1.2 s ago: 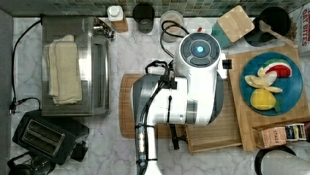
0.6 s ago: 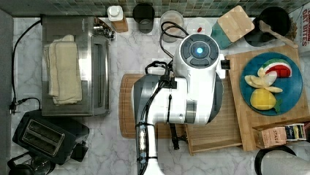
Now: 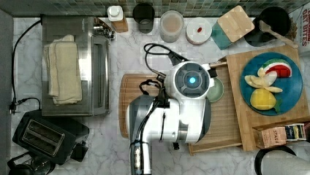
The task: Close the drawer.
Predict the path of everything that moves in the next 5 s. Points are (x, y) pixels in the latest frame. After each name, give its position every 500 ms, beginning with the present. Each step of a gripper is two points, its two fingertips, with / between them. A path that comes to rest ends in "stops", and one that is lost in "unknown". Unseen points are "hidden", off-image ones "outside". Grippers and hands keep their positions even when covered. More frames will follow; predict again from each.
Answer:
wooden drawer with black handle: (206, 108) (206, 108) (206, 108) (206, 108) (206, 108) (206, 108) (209, 108) (216, 107) (223, 105) (245, 101) (253, 100)
small green bowl: (210, 89) (210, 89) (210, 89) (210, 89) (210, 89) (210, 89) (213, 89) (220, 87) (226, 86) hidden hidden
gripper: (175, 87)/(171, 85) (147, 90)/(143, 89) (134, 105)/(129, 106) (147, 120)/(142, 121) (151, 120)/(147, 121) (152, 113)/(148, 114) (162, 111)/(159, 112) (169, 112)/(165, 113) (182, 109)/(178, 111) (205, 104)/(201, 105) (215, 102)/(211, 104)

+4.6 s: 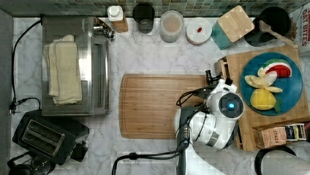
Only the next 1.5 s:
gripper: (209, 103)/(205, 104) (215, 102)/(211, 103) stops

